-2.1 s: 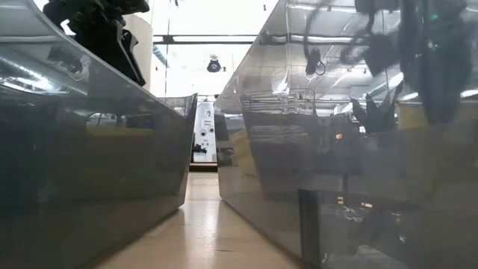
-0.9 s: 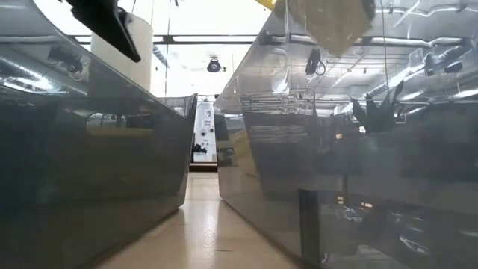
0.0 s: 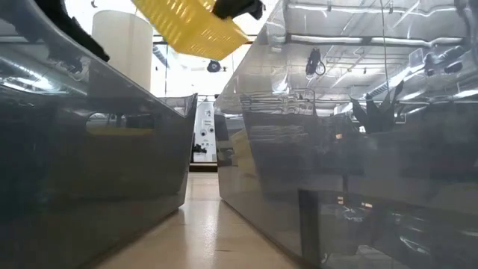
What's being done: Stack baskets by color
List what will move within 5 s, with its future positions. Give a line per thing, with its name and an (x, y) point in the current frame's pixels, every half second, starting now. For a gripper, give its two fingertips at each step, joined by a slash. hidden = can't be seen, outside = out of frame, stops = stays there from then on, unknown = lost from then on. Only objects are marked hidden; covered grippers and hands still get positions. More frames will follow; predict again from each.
yellow slotted basket: (190, 16) (196, 6) (204, 6) (210, 7) (206, 9) (189, 6) (170, 1) (141, 9) (128, 46) (151, 106) (160, 124)
yellow slotted basket: (134, 158) (134, 158) (134, 158) (137, 158) (142, 158) (142, 158) (142, 158) (142, 158) (143, 158) (146, 158) (152, 158)
robot's left gripper: (108, 49)/(104, 43) (53, 99)/(50, 93) (35, 118)/(33, 116) (86, 143)/(85, 145) (116, 137)/(115, 138) (114, 94)/(113, 91) (108, 72)/(107, 71) (100, 52)/(99, 52) (84, 32)/(84, 32) (96, 9)/(95, 8) outside
robot's right gripper: (213, 23)/(213, 23) (209, 12)/(209, 13) (222, 16)/(222, 16) (222, 11)/(222, 12) (222, 13)/(222, 13) (206, 8)/(206, 9) outside outside (154, 54)/(155, 55) (167, 103)/(168, 104) (194, 115)/(194, 115)

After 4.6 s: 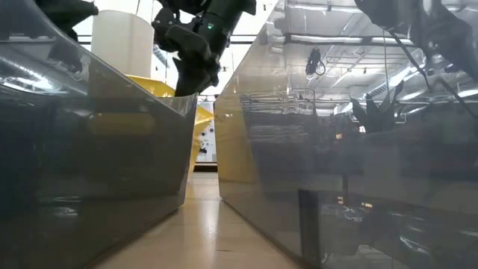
yellow slotted basket: (155, 118) (162, 126) (168, 133) (176, 140) (189, 143) (201, 146) (200, 148) stops
yellow slotted basket: (146, 158) (153, 158) (160, 158) (169, 158) (185, 159) (198, 159) stops
gray translucent basket: (355, 134) (355, 134) (355, 134) (356, 135) (361, 136) (365, 137) stops
robot's left gripper: (96, 2)/(95, 1) outside outside outside outside outside outside outside outside (105, 24)/(104, 22) (104, 38)/(104, 37)
robot's right gripper: (176, 108)/(176, 108) (191, 114)/(192, 114) (176, 105)/(177, 107) (170, 124)/(171, 124) (165, 110)/(165, 110) (165, 113)/(165, 114) (162, 108)/(161, 110) (162, 105)/(159, 108) (168, 97)/(166, 98) (196, 65)/(194, 71) (202, 95)/(199, 100)

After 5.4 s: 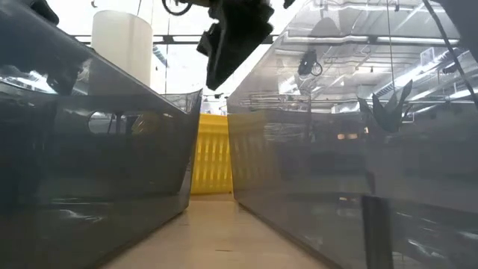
yellow slotted basket: (199, 151) (199, 151) (199, 151) (199, 151) (199, 151) (192, 151) (181, 151) (181, 151) (181, 151) (181, 151) (172, 122)
yellow slotted basket: (199, 159) (199, 159) (199, 159) (199, 159) (199, 159) (191, 159) (181, 159) (181, 159) (181, 159) (181, 159) (172, 130)
robot's left gripper: (95, 48)/(95, 47) (45, 14)/(44, 13) (61, 22)/(59, 20) (62, 23)/(58, 20) (68, 26)/(65, 23) (76, 30)/(74, 28) (99, 53)/(98, 49) (112, 81)/(110, 77) (136, 92)/(136, 90) (150, 123)/(148, 114) (149, 152)/(146, 150)
robot's right gripper: (218, 84)/(211, 91) (246, 90)/(237, 96) (244, 108)/(245, 113) (236, 113)/(238, 116) (269, 116)/(267, 116) (235, 127)/(235, 128) (238, 64)/(240, 67) (258, 32)/(261, 35) (267, 36)/(269, 38) stops

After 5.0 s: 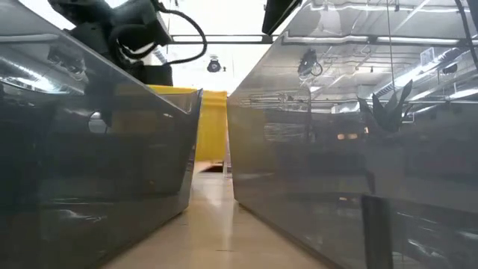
yellow slotted basket: (172, 122) (166, 151) (185, 154) (188, 156) stops
yellow slotted basket: (172, 130) (166, 157) (185, 159) stops
robot's left gripper: (149, 152)/(146, 150) (152, 154)/(150, 158) (159, 145)/(159, 151) (170, 127)/(171, 133) (161, 88)/(161, 89) (122, 43)/(111, 26) (55, 35)/(26, 4) (33, 80)/outside (25, 105)/outside (20, 127)/outside outside
robot's right gripper: (265, 33)/(268, 36) (264, 33)/(267, 35) (263, 29)/(265, 32) (262, 29)/(263, 31) (257, 33)/(259, 35) (263, 41)/(262, 47) outside/(281, 12) outside outside outside outside

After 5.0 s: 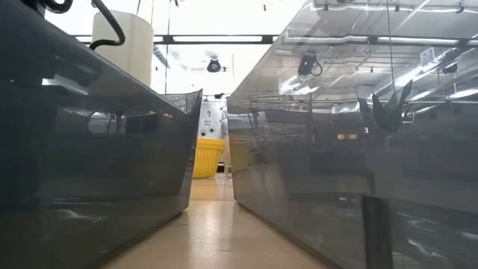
nested dark gray translucent baskets: (82, 149) (127, 138) (128, 138) (128, 138) (128, 138) (99, 138) (95, 136) (90, 133) (90, 133) (87, 132) (90, 125)
robot's left gripper: outside outside outside outside outside (110, 33)/(110, 32) (102, 53)/(101, 52) (118, 64)/(100, 47) (144, 72)/(127, 55) (147, 114)/(129, 107) (154, 115)/(146, 119)

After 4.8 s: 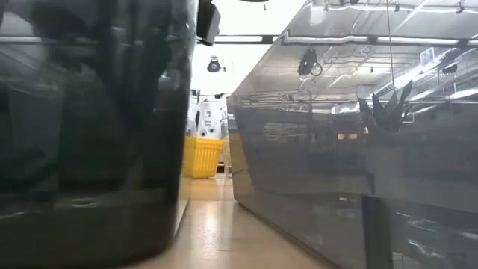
nested dark gray translucent baskets: (88, 129) (93, 120) (93, 120) (93, 120) (93, 120) (93, 120) (92, 120) (83, 120) (78, 120) stops
gray translucent basket: (366, 137) (366, 137) (366, 137) (366, 137) (366, 137) (363, 137) (340, 121) (277, 55) (212, 15) (155, 19) (126, 26)
robot's left gripper: (148, 118)/(136, 121) (155, 110)/(147, 115) (184, 71)/(180, 66) (276, 32)/(282, 15) (285, 100)/(298, 84) (282, 145)/(291, 139) (284, 143)/(284, 143) (281, 86)/(281, 85) (221, 24)/(221, 24) (189, 43)/(189, 43) (168, 44)/(168, 44)

